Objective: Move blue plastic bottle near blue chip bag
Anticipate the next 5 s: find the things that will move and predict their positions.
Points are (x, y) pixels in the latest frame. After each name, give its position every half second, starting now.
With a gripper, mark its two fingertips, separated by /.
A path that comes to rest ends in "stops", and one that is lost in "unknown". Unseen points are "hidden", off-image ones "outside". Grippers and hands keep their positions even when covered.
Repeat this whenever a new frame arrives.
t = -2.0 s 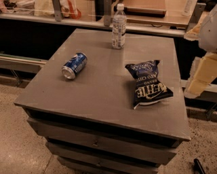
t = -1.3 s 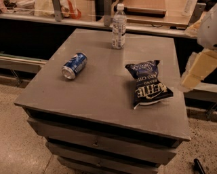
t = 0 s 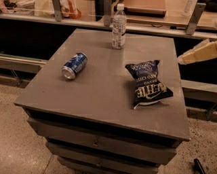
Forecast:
clear plastic water bottle: (119, 28) (119, 28) (119, 28) (119, 28) (119, 28) (119, 28) (119, 28) (119, 28) (119, 28) (119, 28) (114, 27)
robot gripper: (179, 60)/(214, 22) (172, 55)/(208, 21) (165, 50)/(202, 20) (156, 44)/(194, 20) (142, 35)/(178, 19) (134, 34)/(166, 18) (127, 33)/(155, 16) (120, 32)/(146, 15) (112, 31)/(135, 17) (108, 32)/(126, 19) (106, 28)/(116, 21)

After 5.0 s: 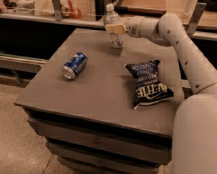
clear plastic water bottle: (114, 27) (121, 27) (132, 28) (141, 30) (147, 33) (150, 37) (150, 41) (149, 43) (149, 45) (152, 45) (151, 44)
robot gripper: (106, 28)/(116, 21) (115, 27)/(124, 20) (126, 28)/(135, 21) (135, 30)/(145, 23) (140, 32)/(151, 26) (144, 36)/(154, 30) (144, 40)/(154, 35) (143, 43)/(154, 37) (142, 45)/(154, 38) (145, 47)/(164, 39) (148, 53)/(175, 40)

